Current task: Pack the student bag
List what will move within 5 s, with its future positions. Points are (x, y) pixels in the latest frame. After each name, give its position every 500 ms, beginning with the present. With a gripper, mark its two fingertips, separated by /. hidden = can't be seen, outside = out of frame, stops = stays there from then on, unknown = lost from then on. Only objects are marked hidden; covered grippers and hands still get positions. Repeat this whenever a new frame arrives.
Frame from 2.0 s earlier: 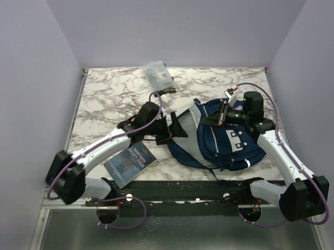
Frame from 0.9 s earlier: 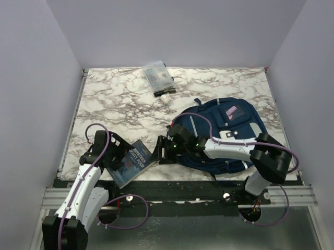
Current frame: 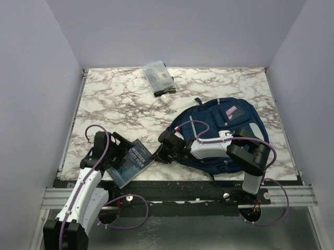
blue Nineteen Eighty-Four book: (129, 162) (133, 162) (150, 155) (163, 155) (171, 153) (173, 153) (174, 152) (173, 169) (175, 173) (175, 164) (174, 152)
robot's left gripper: (125, 158)/(134, 144) (126, 141)/(138, 131) (130, 136)/(140, 127) (147, 151)/(155, 143) (162, 148)/(166, 145) (169, 148)/(169, 148) (169, 145)/(170, 145) (169, 167)/(170, 168) (172, 167)/(173, 168) (171, 164)/(173, 168) (155, 141)/(159, 148)
robot's right gripper: (152, 158)/(154, 159) (154, 150)/(154, 150) (167, 139)/(167, 139) (178, 139)/(178, 139) (188, 135)/(188, 135) (190, 131)/(192, 132) (193, 113)/(201, 109) (178, 135)/(179, 128) (178, 158)/(178, 154) (180, 156)/(180, 155) (180, 134)/(180, 134)

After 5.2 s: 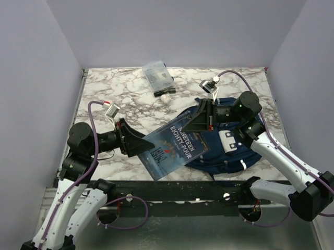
blue Nineteen Eighty-Four book: (173, 145) (168, 133) (152, 127) (127, 126) (124, 132) (127, 134) (140, 136) (164, 138) (178, 133) (193, 129) hidden
robot's left gripper: (152, 138)/(155, 143) (155, 138)/(156, 138) (152, 133)/(153, 133) (120, 136)/(122, 135) (122, 139)/(124, 138) (124, 141)/(126, 140) (131, 143)/(133, 142) (157, 146)/(158, 144) (172, 142)/(174, 141) (185, 134)/(186, 132) (213, 129)/(214, 128)
robot's right gripper: (182, 128)/(182, 127) (181, 116)/(181, 116) (182, 110)/(187, 112) (182, 127)/(191, 127) (176, 144)/(182, 142) (177, 144)/(180, 143) (184, 137)/(184, 137) (195, 123)/(195, 123) (196, 120)/(196, 120) (196, 120)/(196, 120) (197, 122)/(197, 122)

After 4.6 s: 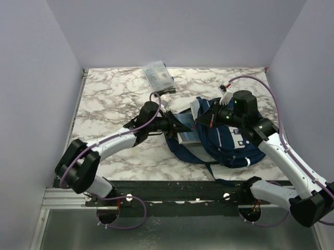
navy blue backpack: (218, 134) (218, 134) (218, 134) (219, 134) (221, 134) (222, 134) (224, 136) stops
robot's left gripper: (189, 131)/(190, 130) (216, 130)/(217, 128) (212, 135)/(219, 128) (200, 139)/(211, 131) (211, 132)/(218, 127) (196, 134)/(207, 127) (168, 135)/(181, 130) (172, 139)/(179, 137) (177, 141)/(177, 141) stops
robot's right gripper: (196, 120)/(196, 120) (198, 123)/(198, 123) (200, 126)/(200, 126) (202, 127)/(202, 127) (203, 126)/(203, 126) (204, 127)/(204, 127) (206, 133)/(206, 133) (199, 135)/(206, 137) (196, 110)/(205, 111) (198, 105)/(206, 105) (194, 111)/(195, 111)

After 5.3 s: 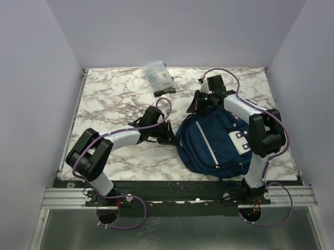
robot's left gripper: (179, 143)/(179, 143) (178, 142)/(178, 142) (179, 143)/(179, 143) (179, 144)/(179, 144) (178, 145)/(178, 145) (163, 144)/(167, 141) (160, 113)/(166, 107) (185, 123)/(192, 119) (188, 122)/(188, 122) (183, 118)/(187, 116) (165, 132)/(174, 129)
robot's right gripper: (187, 112)/(187, 112) (187, 106)/(194, 107) (190, 116)/(199, 114) (185, 118)/(185, 118) (171, 122)/(171, 122) (173, 127)/(173, 127) (170, 133)/(170, 133) (171, 133)/(171, 133) (166, 146)/(166, 146) (172, 160)/(172, 160) (170, 160)/(170, 160)

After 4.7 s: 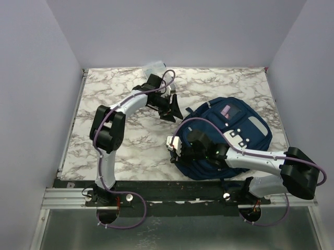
navy blue backpack: (221, 139) (221, 139) (222, 138) (216, 136) (211, 135) stops
robot's left gripper: (176, 121)/(183, 118) (162, 143)/(171, 138) (176, 146)/(179, 144) (171, 131)/(171, 131) (167, 131)/(167, 131) stops
robot's right gripper: (171, 160)/(171, 160) (171, 160)/(171, 160) (170, 159)/(170, 159) (166, 161)/(166, 161) (176, 169)/(176, 169) (167, 175)/(173, 171) (179, 171)/(185, 171) (180, 169)/(185, 168) (178, 176)/(186, 176) (183, 168)/(188, 169) (182, 167)/(186, 167)

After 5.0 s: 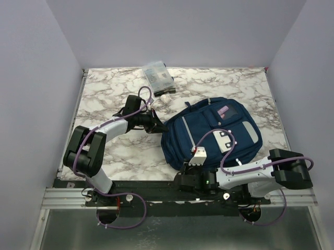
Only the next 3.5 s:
navy blue backpack: (211, 135) (210, 134) (208, 133) (201, 129) (195, 125) (209, 125) (230, 127) (228, 127)
robot's left gripper: (169, 130)/(169, 130) (168, 130)/(168, 130) (166, 127)/(166, 127) (153, 113)/(153, 113) (151, 110)/(151, 110) (180, 131)/(180, 131) (190, 137)/(198, 134) (148, 111)/(161, 111)
robot's right gripper: (182, 167)/(186, 167) (179, 164)/(182, 164) (182, 163)/(182, 163) (188, 166)/(188, 166) (207, 161)/(209, 162) (208, 137)/(219, 139) (211, 127)/(230, 128) (225, 109)/(246, 111)

